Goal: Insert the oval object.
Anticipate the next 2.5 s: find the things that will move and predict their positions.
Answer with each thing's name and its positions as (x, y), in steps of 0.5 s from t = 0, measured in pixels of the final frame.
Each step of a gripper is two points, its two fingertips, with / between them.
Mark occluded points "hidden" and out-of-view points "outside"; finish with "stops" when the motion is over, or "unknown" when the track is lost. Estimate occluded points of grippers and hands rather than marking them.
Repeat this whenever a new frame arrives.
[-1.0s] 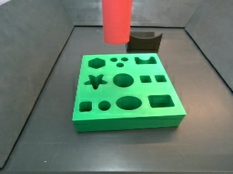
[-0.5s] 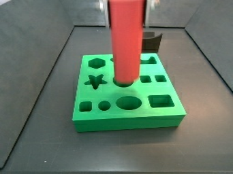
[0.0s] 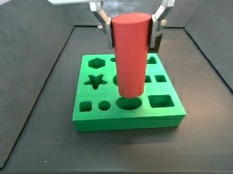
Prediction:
red oval peg: (131, 54) (130, 66) (130, 70) (132, 70) (130, 75) (128, 82)
gripper: (142, 43)/(119, 44) (140, 60)/(116, 60) (140, 62)/(116, 62) (143, 61)/(120, 61) (136, 68)/(114, 67) (135, 76)/(115, 75)

